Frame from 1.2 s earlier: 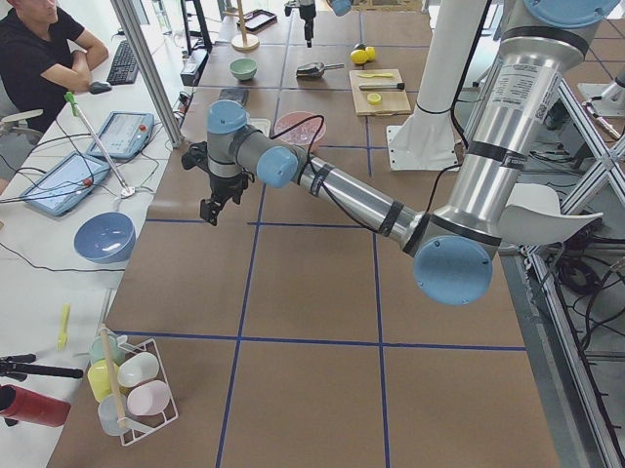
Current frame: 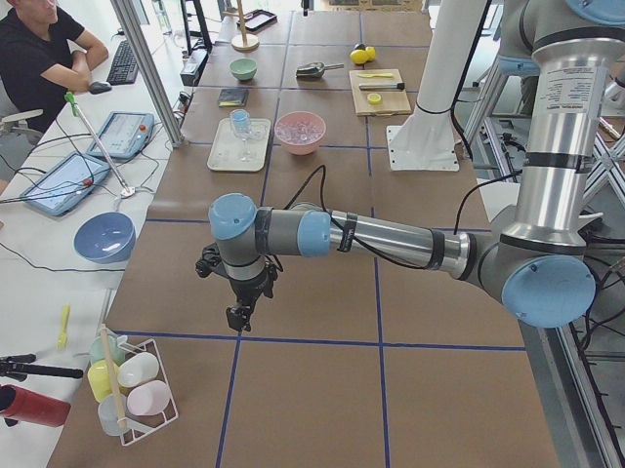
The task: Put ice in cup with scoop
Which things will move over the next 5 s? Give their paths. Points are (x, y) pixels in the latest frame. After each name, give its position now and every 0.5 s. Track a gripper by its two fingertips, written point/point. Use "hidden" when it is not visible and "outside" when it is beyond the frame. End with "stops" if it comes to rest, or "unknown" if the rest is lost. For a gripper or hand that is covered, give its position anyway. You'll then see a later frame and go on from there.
robot's left gripper: (247, 328)/(268, 298) (258, 327)/(271, 293) (261, 324)/(269, 289) (264, 330)/(270, 295) (265, 338)/(272, 303) stops

